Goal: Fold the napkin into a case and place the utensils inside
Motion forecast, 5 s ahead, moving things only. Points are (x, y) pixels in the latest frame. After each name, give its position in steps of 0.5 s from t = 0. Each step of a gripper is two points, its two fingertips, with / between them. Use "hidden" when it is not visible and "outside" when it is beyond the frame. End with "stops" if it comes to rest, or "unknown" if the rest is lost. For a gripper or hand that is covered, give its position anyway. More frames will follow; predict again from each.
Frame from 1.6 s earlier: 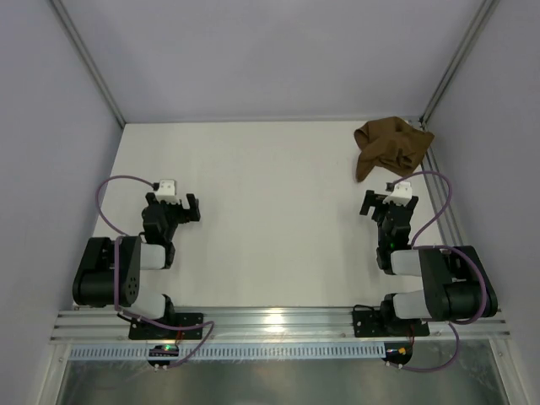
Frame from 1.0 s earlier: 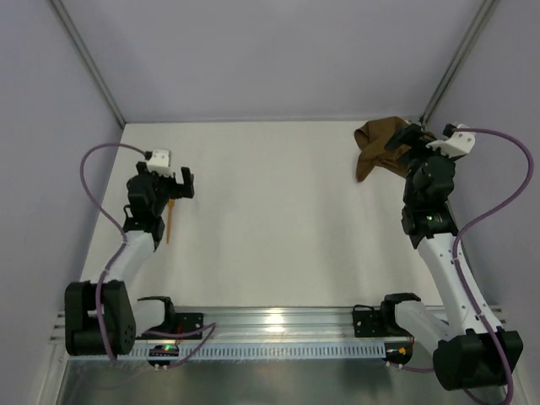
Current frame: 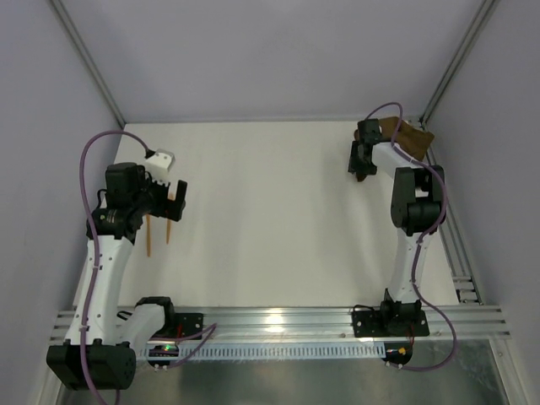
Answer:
brown cloth napkin: (391, 146) (341, 145) (298, 147) (287, 168) (277, 189) (273, 201) (281, 195) (283, 184) (279, 167) (276, 159) (275, 166)
robot's left gripper: (155, 193)/(185, 204) (156, 193)/(186, 204) (163, 185)/(192, 198) (220, 223)/(233, 246) (246, 245)/(249, 273) (256, 256)/(257, 267) (222, 212)/(222, 212) (163, 142)/(163, 143) (150, 101)/(150, 101) (174, 77)/(174, 77) (186, 117)/(186, 117)
robot's right gripper: (354, 173)/(364, 175) (334, 154)/(334, 154) (317, 82)/(317, 82) (318, 179)/(318, 179) (316, 182)/(316, 182) (319, 183)/(319, 183) (327, 162)/(327, 162) (352, 123)/(352, 123) (343, 74)/(343, 74) (332, 50)/(332, 50) (342, 91)/(342, 91)

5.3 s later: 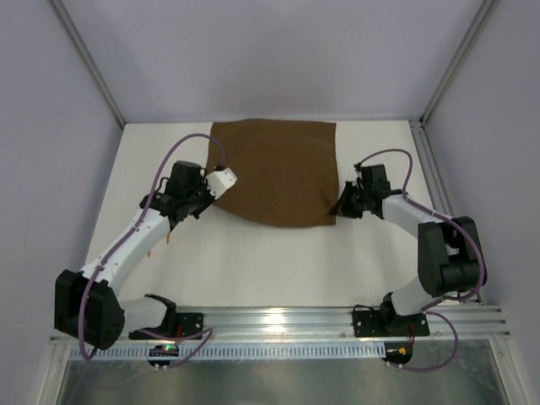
brown cloth napkin: (273, 171) (270, 183) (267, 196) (267, 198) (267, 198) (267, 198) (267, 199) (267, 203) (267, 204) (267, 200) (271, 192)
robot's left gripper: (203, 201)/(203, 201) (200, 240)/(200, 240) (201, 243)/(201, 243) (198, 235)/(198, 236) (198, 240)/(198, 240) (199, 242)/(199, 242) (199, 244)/(199, 244) (197, 247)/(197, 247) (191, 250)/(191, 250) (198, 182)/(198, 182) (211, 157)/(212, 157)
robot's right gripper: (331, 212)/(331, 212) (332, 238)/(334, 239) (340, 229)/(354, 232) (317, 201)/(326, 187) (346, 266)/(343, 251) (345, 259)/(343, 246) (342, 256)/(340, 246) (341, 254)/(341, 254) (340, 262)/(340, 262) (336, 204)/(336, 204) (345, 190)/(345, 190)

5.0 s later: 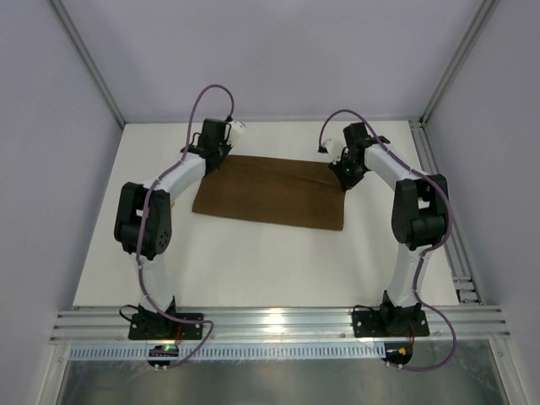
brown cloth napkin: (272, 192) (273, 188) (273, 186) (273, 186) (273, 186) (273, 186) (272, 189) (268, 204) (262, 229) stops
robot's left gripper: (212, 156)/(212, 156) (214, 155)/(214, 155) (216, 149)/(216, 149) (213, 150)/(221, 156) (185, 158)/(207, 168) (189, 190)/(205, 194) (200, 199)/(201, 199) (193, 227)/(194, 227) (177, 237)/(191, 245) (190, 192)/(194, 193) (191, 193)/(197, 194)
robot's right gripper: (345, 189)/(345, 189) (342, 179)/(342, 179) (342, 173)/(342, 173) (338, 175)/(346, 169) (341, 171)/(356, 170) (330, 216)/(342, 218) (334, 215)/(339, 216) (339, 232)/(339, 232) (334, 234)/(349, 237) (331, 189)/(337, 189) (329, 196)/(335, 196)

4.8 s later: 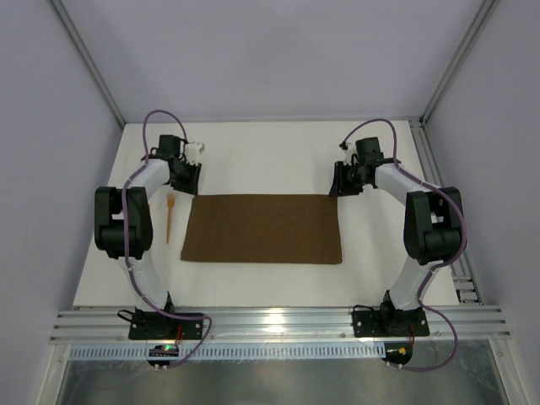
brown cloth napkin: (262, 229) (262, 229) (262, 229) (262, 229) (262, 229) (260, 229) (259, 226) (260, 222) (261, 218) (259, 216) (258, 214)
robot's left gripper: (192, 192)/(198, 194) (194, 197)/(198, 198) (194, 200)/(198, 201) (194, 200)/(197, 201) (195, 201)/(196, 201) (190, 200)/(191, 200) (189, 195)/(189, 196) (191, 191)/(191, 191) (193, 190)/(193, 190) (191, 186)/(191, 186) (190, 176)/(190, 176)
robot's right gripper: (330, 195)/(336, 195) (329, 196)/(335, 197) (329, 199)/(336, 199) (328, 204)/(335, 204) (333, 204)/(333, 204) (332, 201)/(332, 201) (333, 195)/(333, 195) (333, 195)/(333, 195) (332, 189)/(332, 189) (333, 190)/(333, 190) (332, 179)/(332, 179)

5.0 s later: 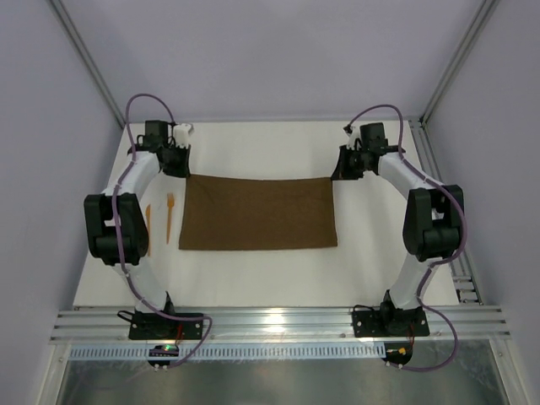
brown cloth napkin: (258, 213) (259, 220) (259, 221) (258, 224) stops
robot's left gripper: (189, 175)/(190, 175) (193, 187)/(193, 187) (186, 187)/(193, 189) (190, 246)/(194, 249) (190, 242)/(197, 248) (185, 249)/(191, 253) (185, 250)/(190, 253) (185, 250)/(190, 253) (188, 241)/(198, 247) (178, 237)/(189, 244) (177, 240)/(189, 246)
robot's right gripper: (332, 179)/(332, 179) (332, 192)/(332, 192) (332, 188)/(344, 188) (316, 244)/(316, 244) (335, 241)/(335, 241) (252, 241)/(252, 241) (275, 246)/(275, 246) (319, 253)/(319, 253) (335, 231)/(347, 233) (329, 252)/(342, 256) (329, 250)/(333, 252)

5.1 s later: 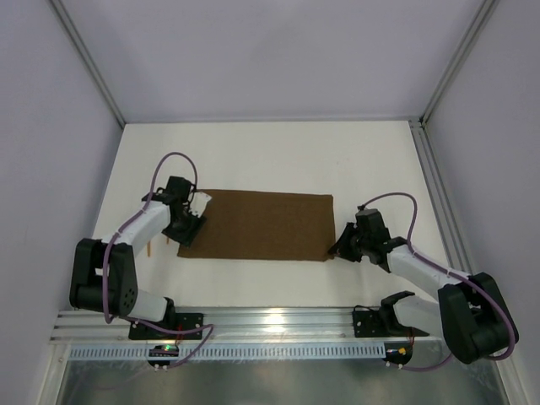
brown cloth napkin: (258, 225) (259, 226) (261, 226) (257, 226) (244, 226) (236, 227) (235, 228) (235, 228) (234, 228) (231, 235) (230, 238)
robot's left gripper: (178, 240)/(189, 246) (183, 224)/(194, 229) (197, 214)/(202, 216) (200, 215)/(202, 216) (200, 215)/(201, 215) (200, 215)/(200, 215) (187, 214)/(196, 215) (199, 216)/(209, 222) (205, 251)/(206, 251) (190, 245)/(191, 247) (162, 232)/(176, 237)
robot's right gripper: (330, 252)/(331, 252) (342, 243)/(342, 243) (344, 242)/(344, 242) (277, 225)/(277, 225) (218, 231)/(218, 231) (206, 244)/(206, 244) (198, 254)/(207, 241) (256, 207)/(270, 200) (265, 223)/(276, 222) (266, 248)/(274, 248) (262, 212)/(284, 205)

